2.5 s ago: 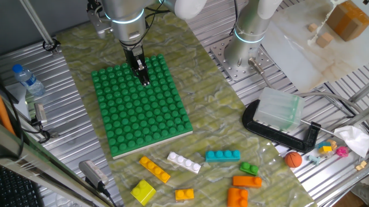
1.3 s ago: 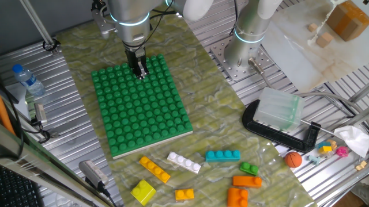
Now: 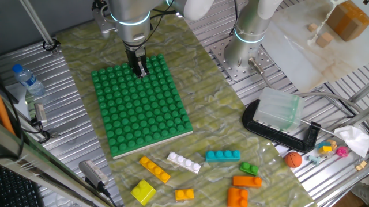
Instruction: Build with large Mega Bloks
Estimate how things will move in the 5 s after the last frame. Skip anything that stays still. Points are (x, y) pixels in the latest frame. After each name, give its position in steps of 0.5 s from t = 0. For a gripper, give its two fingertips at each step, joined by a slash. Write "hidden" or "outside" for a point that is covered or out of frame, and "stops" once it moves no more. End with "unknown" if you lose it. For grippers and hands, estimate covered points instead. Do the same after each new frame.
gripper: (139, 77)/(139, 77) (139, 77)/(139, 77) (139, 78)/(139, 78) (139, 77)/(139, 77) (140, 77)/(140, 77) (139, 77)/(139, 77) (139, 78)/(139, 78) (140, 78)/(140, 78) (140, 79)/(140, 79) (141, 81)/(141, 81) (147, 92)/(147, 92)

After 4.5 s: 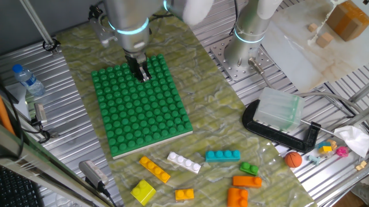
gripper: (141, 81)/(141, 81) (147, 92)/(147, 92) (150, 95)/(150, 95) (149, 95)/(149, 95) (149, 95)/(149, 95) (146, 107)/(146, 107) stops

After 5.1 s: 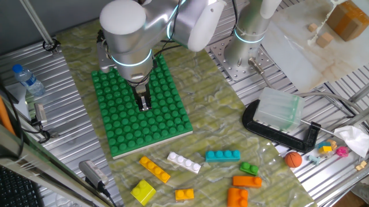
gripper: (145, 107)/(145, 107) (149, 113)/(149, 113) (165, 129)/(165, 129) (168, 131)/(168, 131) (175, 138)/(175, 138) (196, 150)/(196, 150) (198, 150)/(198, 150) (220, 158)/(218, 154) (224, 152)/(222, 147) (226, 154)/(222, 144) (234, 155)/(230, 145)

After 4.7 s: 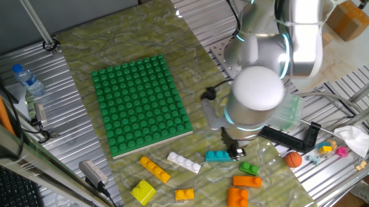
teal four-stud brick: (223, 156) (223, 156) (223, 156) (223, 156) (223, 156) (222, 155) (223, 154) (223, 147) (219, 141) (214, 138) (211, 136)
gripper: (232, 154)/(227, 144) (233, 158)/(230, 148) (233, 156)/(229, 147) (229, 158)/(223, 147) (226, 159)/(222, 149) (225, 160)/(221, 150) (224, 159)/(222, 152) (226, 151)/(223, 145) (219, 143)/(216, 136) (213, 139)/(210, 133) (214, 140)/(211, 133)

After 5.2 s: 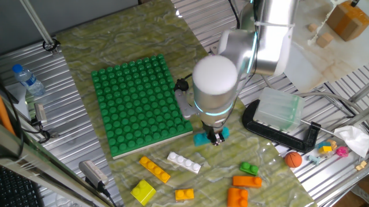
teal four-stud brick: (212, 136) (201, 124) (193, 117) (194, 117) (184, 108) (177, 111) (178, 111) (173, 111) (167, 112) (161, 113) (158, 115)
gripper: (214, 140)/(211, 133) (205, 129)/(202, 123) (196, 120)/(193, 114) (196, 120)/(193, 114) (189, 113)/(186, 106) (178, 115)/(175, 109) (181, 114)/(178, 107) (181, 114)/(178, 108) (177, 114)/(175, 107) (164, 116)/(161, 110) (157, 119)/(154, 113)

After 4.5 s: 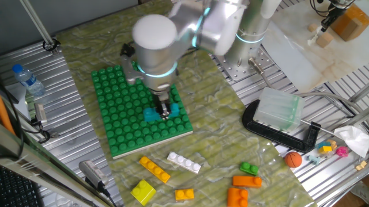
teal four-stud brick: (161, 113) (158, 115) (155, 116) stops
wooden block: (324, 40) (324, 40) (324, 40) (327, 41) (331, 43) (334, 44) (338, 46) (339, 46) (339, 47) (341, 48) (344, 49)
gripper: (162, 116)/(160, 110) (157, 119)/(154, 113) (156, 120)/(153, 114) (156, 120)/(154, 114) (157, 121)/(155, 115) (156, 122)/(154, 116) (156, 122)/(154, 116) (156, 122)/(154, 116) (156, 120)/(154, 115) stops

